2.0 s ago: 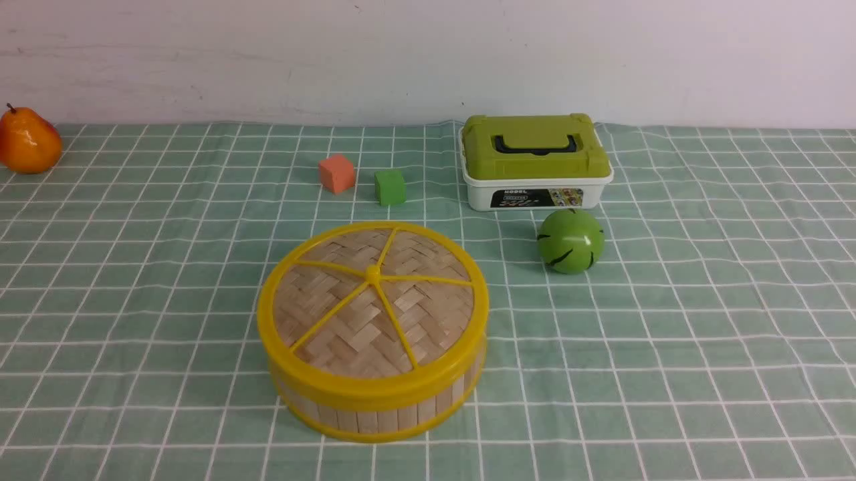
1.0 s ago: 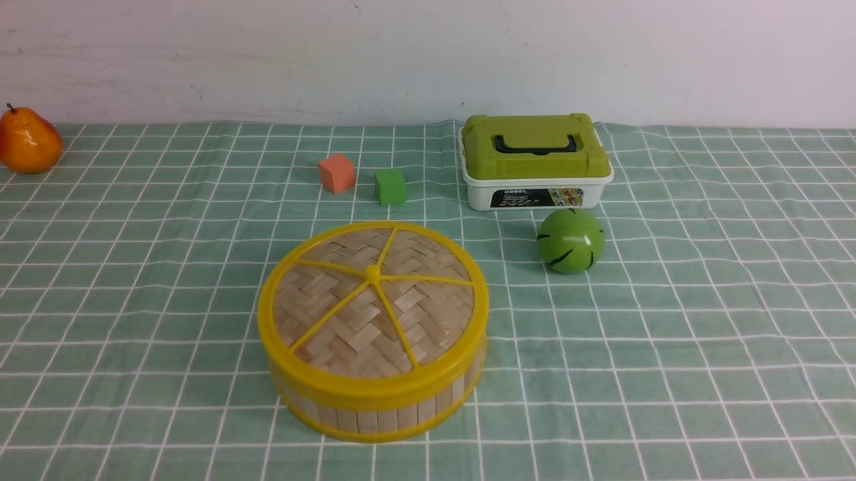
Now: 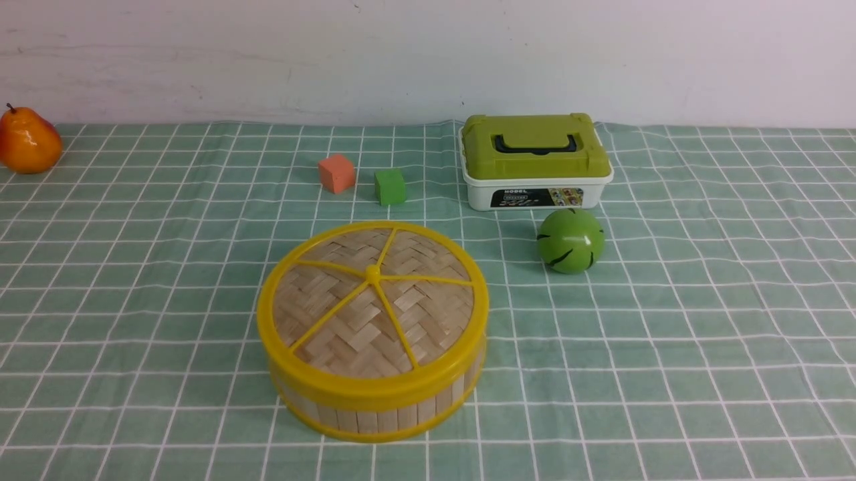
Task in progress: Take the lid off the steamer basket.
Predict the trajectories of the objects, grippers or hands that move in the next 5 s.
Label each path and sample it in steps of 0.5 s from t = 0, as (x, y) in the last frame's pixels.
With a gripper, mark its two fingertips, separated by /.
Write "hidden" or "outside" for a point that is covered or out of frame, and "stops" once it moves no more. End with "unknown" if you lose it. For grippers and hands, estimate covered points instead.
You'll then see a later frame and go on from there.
yellow-rimmed woven bamboo steamer lid: (373, 310) (373, 310) (373, 310) (373, 310) (373, 310) (373, 310) (373, 310) (373, 310) (373, 310) (441, 237) (556, 145)
robot's right gripper: outside outside outside outside outside (686, 229)/(687, 227) (448, 217)/(455, 211) (344, 264)/(381, 240) (361, 274)/(373, 266) (386, 224)/(394, 218) (631, 135)/(641, 128)

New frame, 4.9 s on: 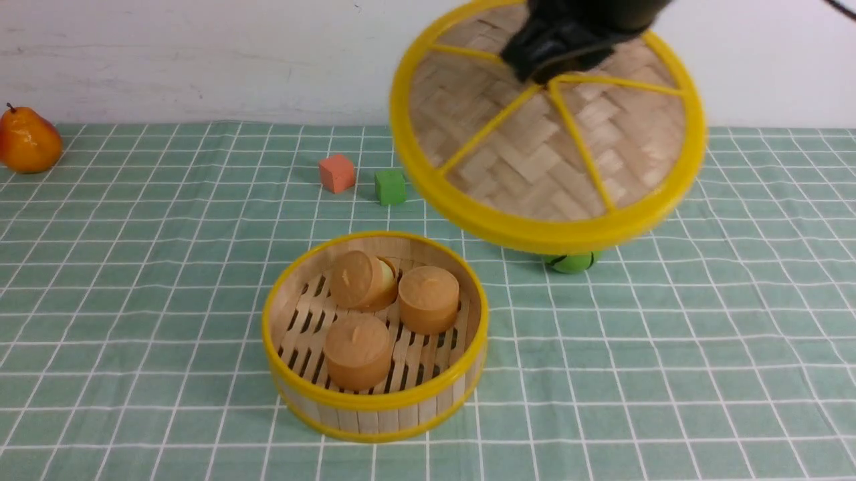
yellow-rimmed woven bamboo steamer lid: (548, 123) (578, 207) (608, 291) (638, 375) stops
robot's right gripper: (545, 78)/(555, 71) (709, 305)/(720, 301) (636, 324)/(648, 321) (659, 299)/(689, 291) outside outside outside outside outside stops

